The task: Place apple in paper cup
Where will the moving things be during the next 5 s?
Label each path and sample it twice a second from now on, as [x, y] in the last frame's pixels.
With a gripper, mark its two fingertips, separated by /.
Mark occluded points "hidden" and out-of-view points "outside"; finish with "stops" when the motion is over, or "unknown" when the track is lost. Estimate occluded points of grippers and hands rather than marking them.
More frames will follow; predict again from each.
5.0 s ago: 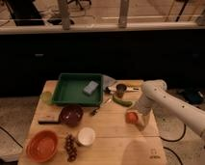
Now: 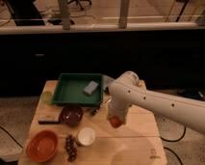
red apple: [116, 122] [114, 123] [111, 125] [109, 126] [106, 127] [104, 129] [102, 130] [99, 132] [97, 133] [94, 135] [92, 136]
robot's right gripper: [115, 123]/[113, 123] [110, 125]/[109, 124] [109, 126]/[107, 126] [106, 128]/[105, 128] [104, 130]/[103, 130] [102, 132]/[100, 131] [99, 134]/[98, 134] [97, 136]/[95, 136] [94, 137]/[92, 137] [92, 137]/[90, 138] [91, 138]/[89, 138]

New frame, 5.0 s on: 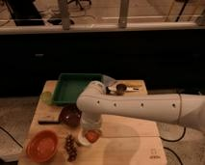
red apple: [92, 136] [91, 136] [90, 136] [90, 136] [89, 137] [88, 137] [87, 137] [87, 137] [86, 137] stops
robot's right gripper: [91, 138]/[89, 138] [90, 138]/[89, 138] [90, 138]/[88, 138] [89, 138]/[88, 138] [90, 138]/[87, 138] [90, 138]/[87, 138] [90, 138]/[87, 138] [95, 138]/[81, 138] [101, 137]/[75, 137] [96, 137]/[82, 137] [93, 136]/[84, 136]

